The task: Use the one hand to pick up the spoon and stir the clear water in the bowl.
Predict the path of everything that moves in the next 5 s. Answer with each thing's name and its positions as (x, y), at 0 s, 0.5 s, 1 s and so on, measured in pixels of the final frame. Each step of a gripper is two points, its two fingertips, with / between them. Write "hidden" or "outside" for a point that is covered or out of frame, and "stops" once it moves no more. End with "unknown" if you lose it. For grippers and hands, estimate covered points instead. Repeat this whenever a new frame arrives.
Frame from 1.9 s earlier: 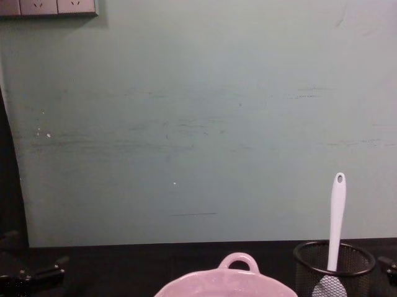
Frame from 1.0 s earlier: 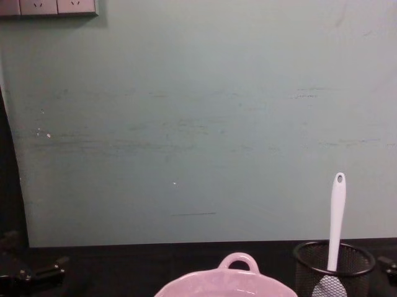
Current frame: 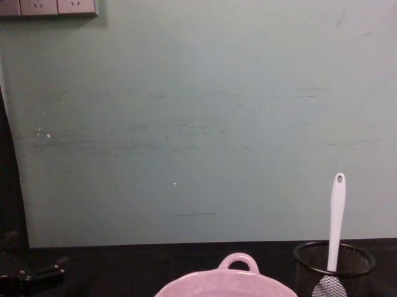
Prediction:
white spatula spoon: (334, 256) (334, 256) (334, 256) (333, 255) (331, 255) (328, 255) (330, 246) (339, 214) (332, 155) (283, 140) (236, 212)
robot's right gripper: outside (360, 175)/(386, 200) (328, 182)/(354, 204) (318, 182)/(343, 203) (320, 185)/(339, 201) (328, 190)/(335, 196) (331, 192)/(335, 195) (335, 158)/(340, 159) (338, 92)/(343, 92) (272, 54)/(276, 55) (228, 151)/(232, 151)

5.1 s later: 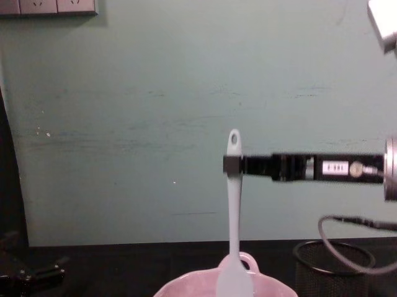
white spatula spoon: (234, 228) (196, 252) (198, 236) (221, 240) (201, 251) (178, 243) (207, 230) (230, 238) (196, 251) (209, 244) (223, 238)
robot's right gripper: (227, 165)/(231, 164) (192, 185)/(196, 184) (188, 177)/(192, 175) (217, 178)/(221, 176) (192, 184)/(197, 183) (162, 184)/(167, 183) (194, 174)/(199, 172) (215, 177)/(220, 175) (183, 185)/(188, 184) (167, 171)/(173, 170) (201, 162)/(206, 161)

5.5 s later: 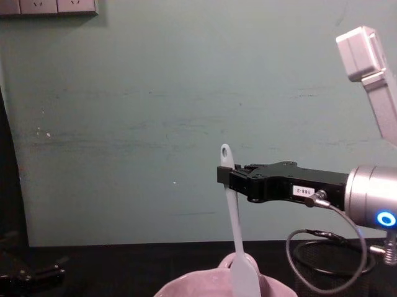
white spatula spoon: (236, 231) (199, 252) (195, 244) (219, 238) (226, 250) (193, 258) (202, 240) (219, 248) (227, 253) (202, 248) (216, 235)
robot's right gripper: (222, 173)/(227, 171) (186, 189)/(191, 187) (179, 183)/(185, 181) (214, 178)/(219, 176) (218, 186)/(223, 184) (176, 192)/(182, 191) (199, 176)/(205, 175) (237, 173)/(242, 172) (212, 191)/(217, 190) (173, 195)/(179, 194) (204, 177)/(210, 175)

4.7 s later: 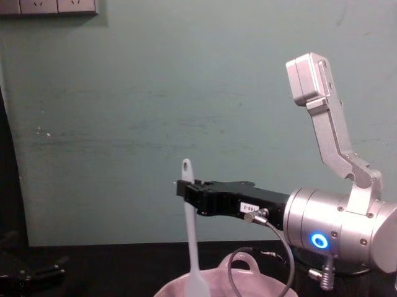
white spatula spoon: (192, 246) (228, 234) (235, 247) (201, 258) (219, 246) (238, 233) (218, 240) (188, 251) (209, 250) (243, 246) (207, 262)
robot's right gripper: (182, 186)/(188, 185) (219, 174)/(225, 173) (226, 184)/(232, 182) (177, 194)/(183, 192) (185, 174)/(191, 172) (225, 170)/(231, 168) (206, 197)/(212, 196) (172, 194)/(178, 193) (200, 179)/(206, 177) (230, 185)/(236, 184) (196, 194)/(202, 193)

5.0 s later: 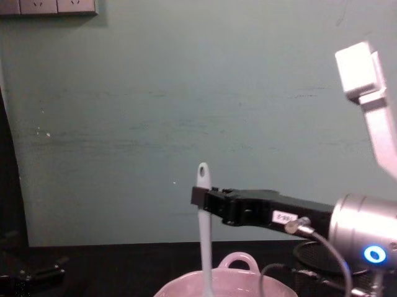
white spatula spoon: (207, 262) (207, 245) (245, 219) (275, 172) (308, 174) (342, 188) (336, 219) (337, 234) (338, 244) (335, 250) (333, 254)
robot's right gripper: (196, 194)/(202, 193) (196, 185)/(203, 184) (239, 162)/(246, 160) (277, 105)/(282, 107) (330, 86)/(334, 90) (351, 127)/(355, 130) (340, 158)/(344, 161) (340, 173)/(344, 175) (343, 180)/(347, 183) (337, 189)/(341, 192) (337, 190)/(341, 193)

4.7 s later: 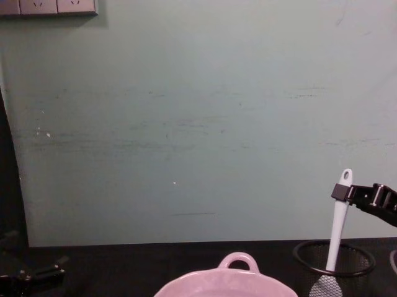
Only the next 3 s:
robot's right gripper: (337, 191)/(341, 194) (334, 189)/(341, 194) (326, 184)/(345, 197) (322, 188)/(351, 203) (323, 205)/(357, 204) (353, 210)/(392, 194) outside

